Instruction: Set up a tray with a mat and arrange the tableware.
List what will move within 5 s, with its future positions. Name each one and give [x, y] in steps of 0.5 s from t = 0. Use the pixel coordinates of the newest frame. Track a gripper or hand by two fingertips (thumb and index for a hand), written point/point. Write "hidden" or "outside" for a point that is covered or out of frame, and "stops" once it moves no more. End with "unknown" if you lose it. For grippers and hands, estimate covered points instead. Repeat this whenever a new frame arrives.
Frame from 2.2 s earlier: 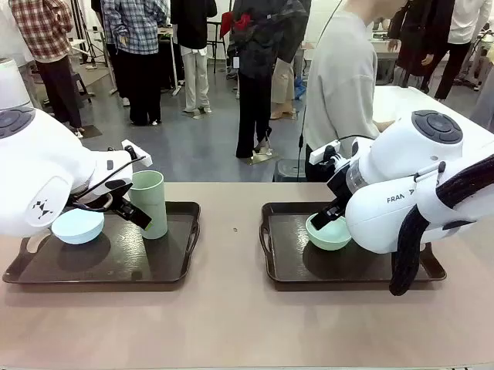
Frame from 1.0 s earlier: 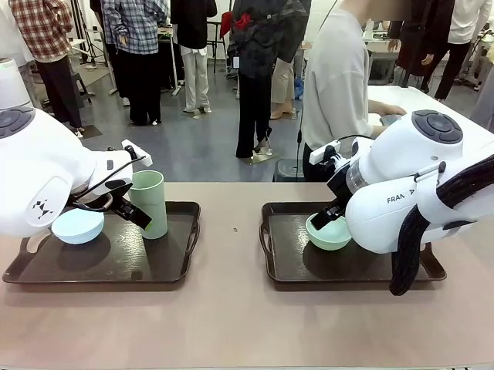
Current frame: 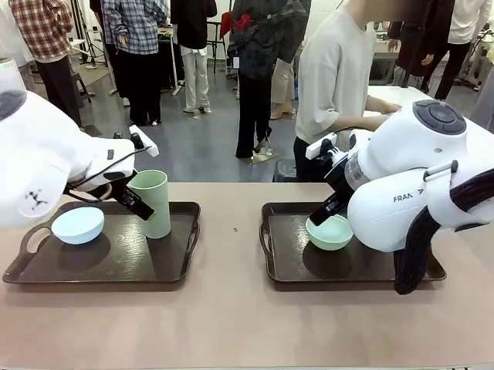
light blue cloth mat: hidden hidden [327, 128] [284, 127] [230, 125] [202, 134] [173, 142] [145, 151] [123, 157] [127, 157] [122, 157]
hand on the left: [401, 116]/[410, 118] [358, 117]/[362, 121] [314, 119]/[314, 125] [269, 118]/[265, 121] [223, 116]/[215, 116] [194, 124]/[186, 122] [164, 131]/[156, 129] [135, 139]/[127, 136] [108, 146]/[96, 146] [107, 146]/[93, 147] [103, 147]/[89, 147]
hand on the right: [399, 109]/[406, 110] [371, 114]/[378, 114] [344, 119]/[350, 118] [300, 121]/[303, 123] [252, 123]/[252, 128] [227, 131]/[226, 137] [202, 139]/[200, 146] [177, 147]/[174, 155] [159, 147]/[158, 156] stops
robot's left gripper: [152, 217]/[129, 197] [111, 218]/[88, 195] [40, 225]/[16, 199] outside outside outside outside outside outside stops
robot's right gripper: [338, 203]/[313, 221] [352, 218]/[322, 235] [367, 234]/[332, 247] [425, 194]/[390, 186] outside outside outside outside outside stops

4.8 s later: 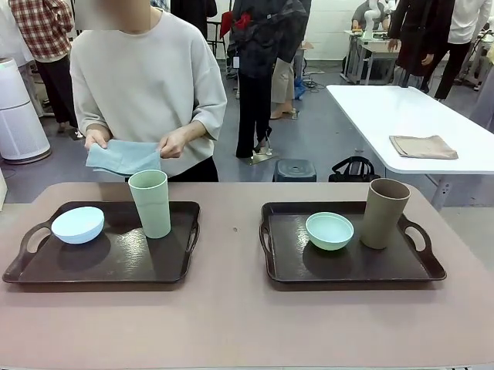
light blue cloth mat: [123, 158] [120, 156] [126, 155] [137, 148] [140, 143] [141, 146] [146, 147] [152, 147] [158, 148] [161, 149] [161, 152]
hand on the left: [105, 147]/[90, 148] [101, 146]/[86, 146] [108, 144]/[94, 145] [122, 130]/[108, 131] [131, 118]/[119, 120] [143, 117]/[137, 121] [149, 115]/[145, 122] [152, 114]/[147, 123] [154, 112]/[150, 124] [145, 111]/[143, 124] [129, 110]/[132, 123]
hand on the right: [159, 146]/[161, 153] [155, 146]/[157, 153] [161, 143]/[163, 150] [173, 144]/[174, 152] [171, 139]/[171, 151] [158, 112]/[157, 130] [153, 105]/[153, 121] [154, 109]/[156, 122] [155, 114]/[158, 122] [164, 116]/[167, 123] [180, 117]/[181, 123]
robot's right gripper: outside outside outside outside outside outside/[481, 151] [395, 123]/[373, 133] [359, 170]/[344, 182] [365, 154]/[349, 166] [319, 152]/[307, 171] [253, 159]/[249, 178]

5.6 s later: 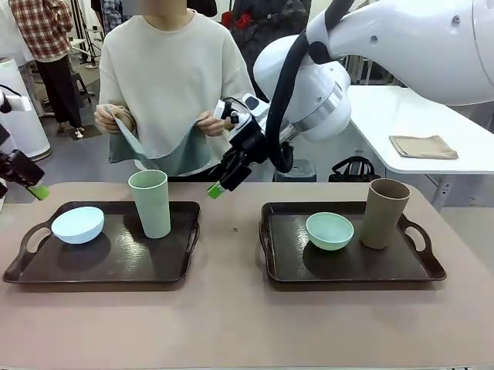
tall green cup: [151, 203] [151, 203] [151, 203] [151, 203] [149, 205] [137, 210] [137, 210] [136, 210] [134, 212] [130, 214] [130, 214]
light blue cloth mat: [161, 154] [160, 155] [147, 151] [159, 142] [166, 131] [162, 129] [145, 134] [147, 134] [151, 136] [151, 139] [153, 142]
hand on the left: [109, 109]/[117, 123] [119, 98]/[122, 106] [141, 95]/[137, 101] [151, 95]/[146, 101] [151, 103]/[150, 109] [134, 91]/[137, 98] [141, 82]/[135, 90] [147, 82]/[138, 90] [149, 86]/[142, 95] [148, 94]/[144, 100] [148, 100]/[144, 108]
hand on the right: [198, 118]/[197, 124] [202, 144]/[201, 150] [170, 115]/[168, 122] [151, 100]/[154, 106] [158, 89]/[162, 95] [173, 101]/[177, 108] [156, 91]/[155, 97] [147, 89]/[146, 95] [149, 94]/[148, 100] [151, 99]/[149, 106] [155, 105]/[151, 112]
robot's left gripper: [39, 197]/[1, 195] [48, 194]/[11, 193] [50, 194]/[14, 192] [65, 191]/[30, 190] [70, 192]/[36, 190] [73, 196]/[39, 194] [76, 200]/[43, 198] [76, 203]/[43, 201] [80, 211]/[48, 209] [80, 216]/[48, 214] [79, 219]/[47, 218]
robot's right gripper: [214, 178]/[211, 196] [212, 176]/[209, 192] [207, 180]/[206, 197] [182, 192]/[186, 208] [168, 190]/[171, 206] [154, 198]/[156, 215] [157, 198]/[153, 218] [148, 206]/[143, 226] [143, 216]/[139, 236] [135, 220]/[131, 240] [133, 221]/[130, 241]

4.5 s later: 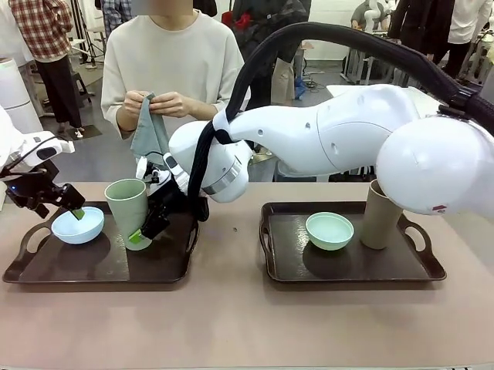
tall green cup: [130, 214] [130, 214] [127, 217] [126, 208] [125, 200] [123, 192] [111, 162] stops
light blue bowl: [78, 225] [78, 225] [78, 225] [78, 222] [78, 219] [78, 217] [50, 175] [42, 168] stops
light blue cloth mat: [151, 139] [153, 142] [154, 146] [154, 142] [154, 137] [154, 133] [135, 121] [120, 154] [114, 202] [104, 232] [99, 257]
hand on the left: [148, 94]/[144, 100] [148, 100]/[144, 108] [140, 104]/[138, 113] [120, 94]/[122, 104] [100, 85]/[105, 96] [80, 75]/[89, 87] [49, 59]/[57, 71] [27, 107]/[31, 117] [28, 189]/[17, 196] [19, 241]/[6, 246] [19, 238]/[10, 243]
hand on the right: [151, 99]/[149, 106] [155, 105]/[151, 112] [168, 108]/[166, 114] [187, 101]/[184, 107] [206, 94]/[201, 101] [225, 86]/[219, 94] [213, 70]/[208, 80] [199, 121]/[199, 131] [189, 202]/[190, 212] [180, 241]/[179, 255] [183, 235]/[191, 251]
robot's left gripper: [80, 216]/[48, 214] [79, 219]/[47, 218] [65, 226]/[62, 226] [65, 226]/[64, 226] [65, 223]/[63, 223] [61, 216]/[60, 216] [25, 165]/[23, 165] stops
robot's right gripper: [135, 220]/[131, 240] [133, 221]/[130, 241] [127, 235]/[127, 236] [128, 233]/[127, 239] [131, 226]/[130, 242] [129, 204]/[127, 221] [120, 173]/[116, 193] stops

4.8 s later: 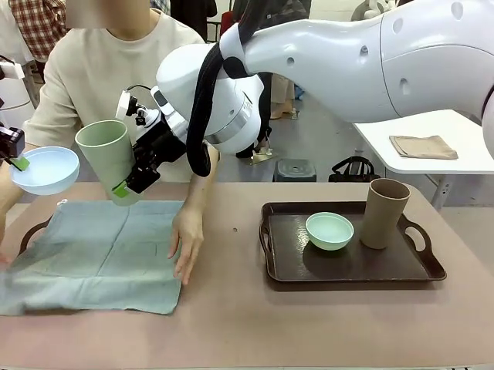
tall green cup: [110, 162] [110, 162] [111, 163] [114, 168] [117, 173] [122, 184] [130, 201] [136, 211] [141, 215] [144, 216] [145, 216]
light blue bowl: [45, 170] [45, 170] [45, 172] [45, 178] [46, 185] [53, 196] [70, 213] [84, 222] [89, 228] stops
hand on the left: [12, 261]/[2, 267] [36, 211]/[26, 215] [77, 192]/[67, 196] [103, 184]/[95, 190] [128, 176]/[122, 185] [143, 175]/[138, 185] [141, 186]/[137, 195] [148, 188]/[144, 198] [173, 185]/[168, 195] outside [266, 181]/[270, 188]
hand on the right: [170, 257]/[176, 275] [197, 210]/[205, 222] [204, 193]/[208, 197] [218, 188]/[223, 193] [232, 183]/[239, 190] [241, 180]/[248, 187] outside outside [272, 175]/[276, 180] [282, 169]/[287, 173] [288, 163]/[293, 170]
robot's left gripper: [25, 167]/[23, 167] [25, 167]/[23, 167] [25, 167]/[23, 167] [25, 167]/[23, 167] [25, 167]/[23, 167] [30, 204]/[28, 203] [49, 217]/[48, 217] [68, 219]/[67, 219] [78, 226]/[66, 225] [76, 230]/[62, 229] [69, 223]/[45, 221]
robot's right gripper: [120, 173]/[116, 193] [120, 173]/[116, 193] [120, 173]/[116, 193] [120, 173]/[116, 193] [120, 174]/[117, 194] [131, 199]/[128, 217] [136, 218]/[134, 235] [139, 221]/[138, 239] [145, 222]/[144, 243] [148, 218]/[146, 239] [169, 210]/[164, 228]

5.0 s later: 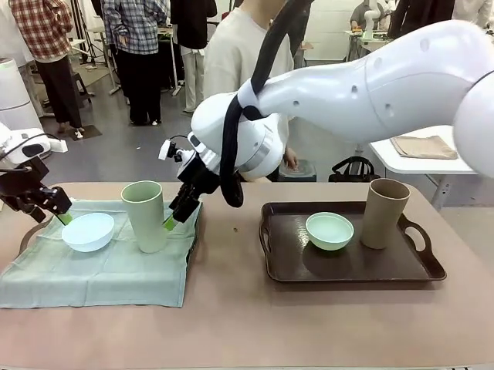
beige cloth mat: [423, 147] [423, 147] [423, 147] [424, 147] [425, 147] [420, 146] [400, 132] [389, 123] [380, 124] [354, 132] [328, 138]
hand on the left: [266, 181]/[270, 188] [338, 177]/[343, 182] [384, 148]/[384, 153] [396, 144]/[397, 146] [408, 141]/[411, 139] [412, 135]/[415, 131] [392, 118]/[397, 116] [391, 103]/[396, 105] [390, 102]/[395, 108] [358, 116]/[361, 124] [323, 125]/[325, 134]
hand on the right: [288, 163]/[293, 170] [316, 160]/[320, 165] [357, 128]/[360, 131] [372, 127]/[376, 129] [386, 126]/[391, 127] [393, 123]/[399, 124] [394, 111]/[400, 115] [399, 111]/[402, 118] [398, 116]/[399, 125] [367, 120]/[375, 127] [340, 124]/[349, 131]
robot's left gripper: [69, 223]/[45, 221] [57, 210]/[34, 203] [56, 178]/[31, 170] [57, 169]/[29, 163] [57, 171]/[30, 164] [57, 171]/[30, 164] [42, 179]/[16, 176] [25, 181]/[1, 187] [8, 144]/outside outside outside
robot's right gripper: [169, 210]/[164, 228] [210, 187]/[190, 198] [258, 174]/[226, 185] [259, 171]/[226, 183] [259, 172]/[226, 184] [259, 172]/[226, 184] [299, 176]/[267, 180] [390, 203]/[353, 201] [424, 197]/[402, 167] [457, 187]/[459, 149] [479, 192]/[486, 152]

